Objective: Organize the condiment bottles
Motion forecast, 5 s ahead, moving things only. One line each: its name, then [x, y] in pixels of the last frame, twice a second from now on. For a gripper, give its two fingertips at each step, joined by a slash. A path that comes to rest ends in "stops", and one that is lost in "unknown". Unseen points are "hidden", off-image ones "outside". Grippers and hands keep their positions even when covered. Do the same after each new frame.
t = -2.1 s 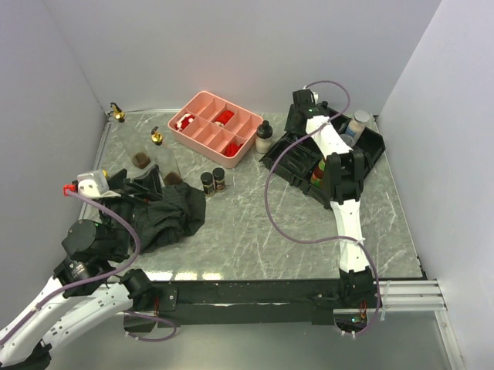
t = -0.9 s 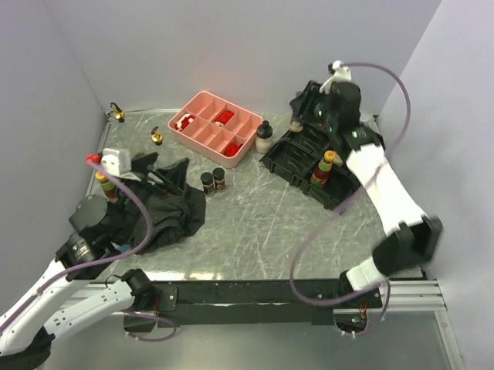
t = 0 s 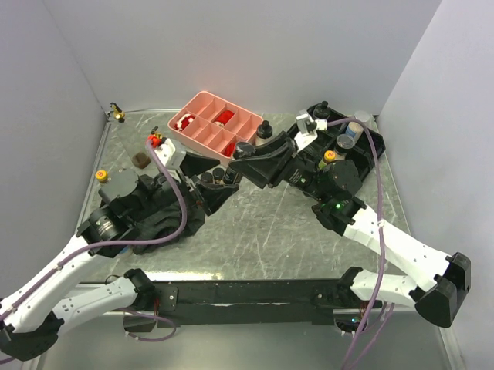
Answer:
small black-capped spice jar: [235, 170] [234, 177] [235, 183] [236, 185] [236, 186] [236, 186] [257, 164] [298, 121] [306, 128] hidden hidden
robot's left gripper: [219, 161]/[237, 185] [231, 177]/[235, 184] [233, 184]/[237, 193] [233, 186]/[237, 196] [233, 187]/[237, 196] [233, 189]/[237, 198] [219, 173]/[236, 198] [213, 172]/[232, 194] [208, 170]/[227, 193] stops
robot's right gripper: [230, 160]/[231, 153] [227, 167]/[229, 158] [228, 179]/[233, 162] [234, 181]/[240, 166] [239, 178]/[244, 164] [239, 175]/[243, 165] [252, 147]/[259, 140] [300, 101]/[313, 100] [303, 123]/[314, 122] [309, 121]/[320, 122] [311, 123]/[322, 123]

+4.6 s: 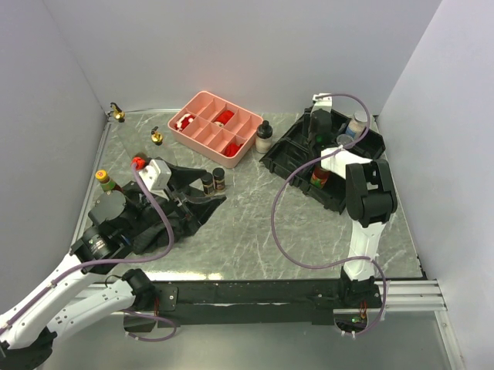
robot's left gripper: [206, 171]/[225, 195] [203, 169]/[223, 192] [201, 169]/[221, 191] [198, 167]/[219, 188] [197, 166]/[219, 186] [196, 166]/[218, 186] [196, 165]/[218, 186] [195, 165]/[218, 185] [195, 165]/[218, 185] [190, 165]/[213, 183] [188, 162]/[213, 180]
robot's right gripper: [311, 122]/[322, 122] [311, 124]/[322, 124] [311, 128]/[326, 129] [309, 129]/[326, 130] [308, 134]/[327, 133] [310, 141]/[326, 141] [309, 147]/[324, 147] [311, 147]/[322, 148] [308, 130]/[320, 130] [306, 141]/[319, 141] [309, 146]/[313, 146]

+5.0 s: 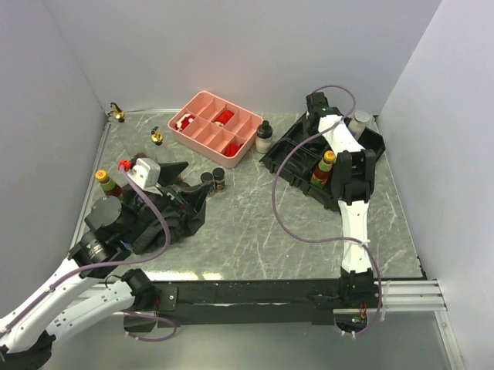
small black-capped spice jar: [310, 143] [310, 143] [310, 143] [310, 143] [311, 144] [311, 140] [310, 128] [279, 148] [261, 159] [252, 165] [248, 159]
robot's left gripper: [188, 162]/[213, 180] [190, 162]/[214, 179] [187, 162]/[212, 177] [188, 161]/[213, 176] [185, 159]/[212, 174] [185, 159]/[212, 173] [190, 154]/[216, 166] [206, 134]/[230, 130] [226, 134]/[246, 129] [230, 143]/[247, 137] [241, 141]/[243, 140]
robot's right gripper: [308, 146]/[314, 146] [314, 123]/[314, 123] [304, 131]/[315, 131] [303, 143]/[318, 142] [305, 146]/[313, 145] [306, 143]/[315, 141] [304, 119]/[314, 118] [278, 129]/[287, 127] [240, 153]/[246, 149] stops

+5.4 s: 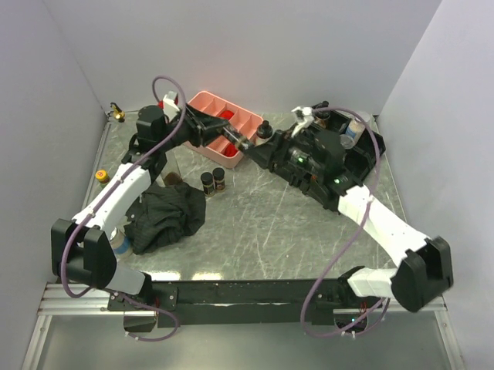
small black-capped spice jar: [237, 139] [235, 126] [232, 123] [240, 113] [264, 103] [312, 111] [314, 129] [315, 136] stops
robot's left gripper: [227, 129]/[228, 122] [224, 118]/[222, 110] [223, 119]/[220, 111] [223, 122]/[218, 106] [218, 141]/[219, 118] [188, 134]/[204, 121] [169, 144]/[190, 134] [169, 145]/[190, 134] [168, 145]/[189, 134] [167, 144]/[188, 133] [162, 143]/[185, 133]
robot's right gripper: [246, 150]/[260, 145] [244, 131]/[258, 123] [238, 127]/[251, 122] [237, 126]/[246, 123] [271, 95]/[282, 95] [310, 108]/[322, 108] [311, 126]/[322, 125] [310, 135]/[321, 135] [313, 132]/[323, 133] [308, 133]/[326, 135] [311, 123]/[332, 124]

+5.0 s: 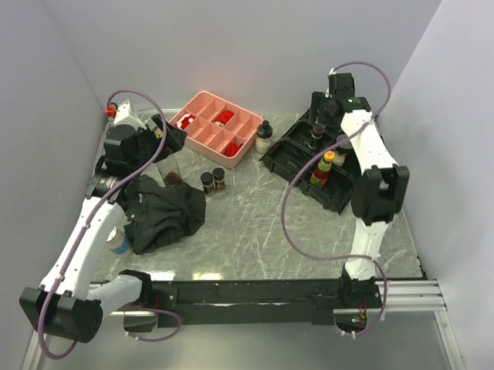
small black-capped spice jar: [219, 180] [219, 180] [219, 180] [219, 180] [219, 180] [219, 180] [250, 156] [282, 131] [301, 122] [305, 127] [304, 131]
robot's left gripper: [162, 143]/[185, 133] [146, 157]/[170, 149] [136, 156]/[162, 148] [134, 157]/[160, 148] [133, 157]/[159, 148] [131, 157]/[157, 147] [130, 157]/[156, 147] [128, 157]/[154, 147] [129, 157]/[155, 147] stops
robot's right gripper: [311, 123]/[332, 124] [230, 148]/[249, 140] [221, 179]/[228, 160] [223, 182]/[224, 163] [216, 181]/[217, 163] [216, 180]/[216, 170] [228, 164]/[232, 153] [283, 116]/[294, 110] [300, 115]/[310, 112] [303, 119]/[313, 116] [299, 128]/[310, 124]

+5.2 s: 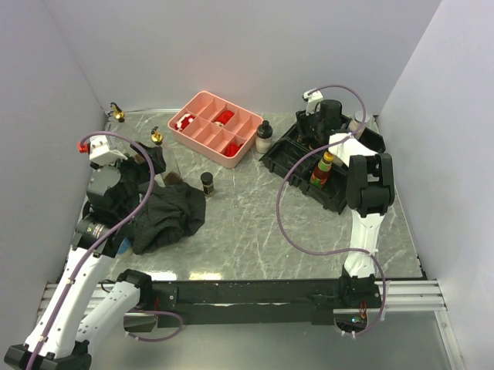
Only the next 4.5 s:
small black-capped spice jar: [208, 184] [208, 184] [208, 184] [208, 184] [208, 184] [208, 184] [208, 184] [209, 182] [230, 170] [280, 145]
robot's left gripper: [133, 157]/[159, 147] [133, 157]/[159, 147] [135, 157]/[161, 147] [145, 157]/[171, 152] [146, 170]/[172, 169] [145, 171]/[171, 170] stops
robot's right gripper: [298, 128]/[310, 123] [295, 126]/[314, 119] [291, 105]/[314, 102] [243, 137]/[266, 134] [202, 171]/[222, 165] [194, 175]/[211, 167] [197, 179]/[212, 171] [203, 182]/[212, 176] [213, 162]/[224, 156] [278, 135]/[290, 133]

